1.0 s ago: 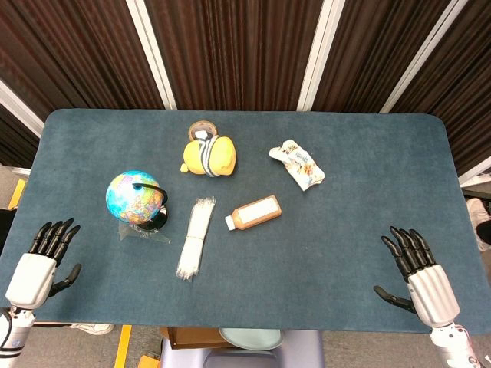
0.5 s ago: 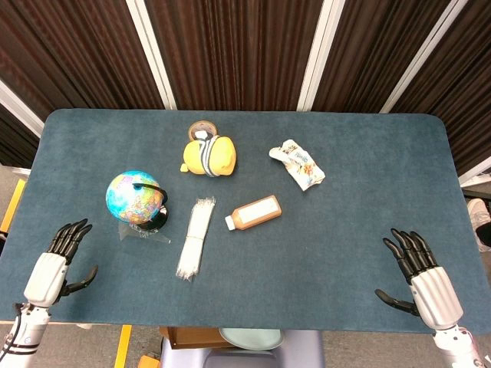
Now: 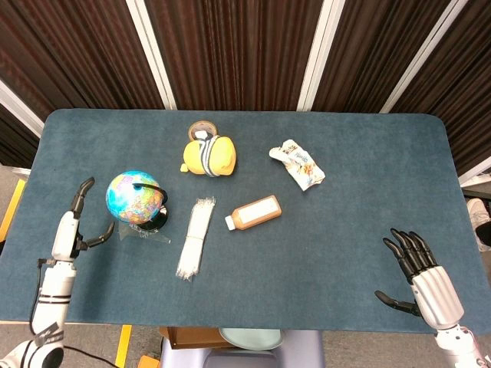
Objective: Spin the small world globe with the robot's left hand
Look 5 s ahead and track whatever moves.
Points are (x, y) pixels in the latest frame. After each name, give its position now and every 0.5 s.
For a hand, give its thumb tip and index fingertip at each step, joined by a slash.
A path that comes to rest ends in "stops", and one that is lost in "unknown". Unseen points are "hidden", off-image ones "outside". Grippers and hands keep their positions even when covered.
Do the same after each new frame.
left robot hand: (114, 222)/(94, 179) (115, 211)/(94, 169) (112, 205)/(91, 166) (107, 196)/(89, 160) (105, 183)/(87, 150) (93, 169)/(66, 136) (95, 181)/(67, 143) (114, 208)/(90, 166) (124, 216)/(101, 173) (130, 216)/(107, 173) (129, 212)/(105, 171)
right robot hand: (376, 292)/(384, 239) (377, 291)/(384, 238) (378, 290)/(387, 237) (379, 289)/(389, 235) (382, 287)/(393, 234) (384, 287)/(394, 233) (379, 290)/(387, 237) (382, 289)/(392, 235) (383, 288)/(394, 233) stops

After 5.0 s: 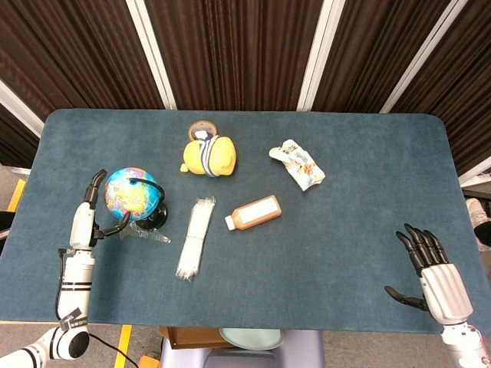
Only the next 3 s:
left robot hand: (129, 212)/(105, 171) (120, 209)/(95, 169) (116, 202)/(91, 164) (110, 194)/(91, 160) (108, 182)/(97, 153) (108, 176)/(86, 145) (91, 176)/(64, 144)

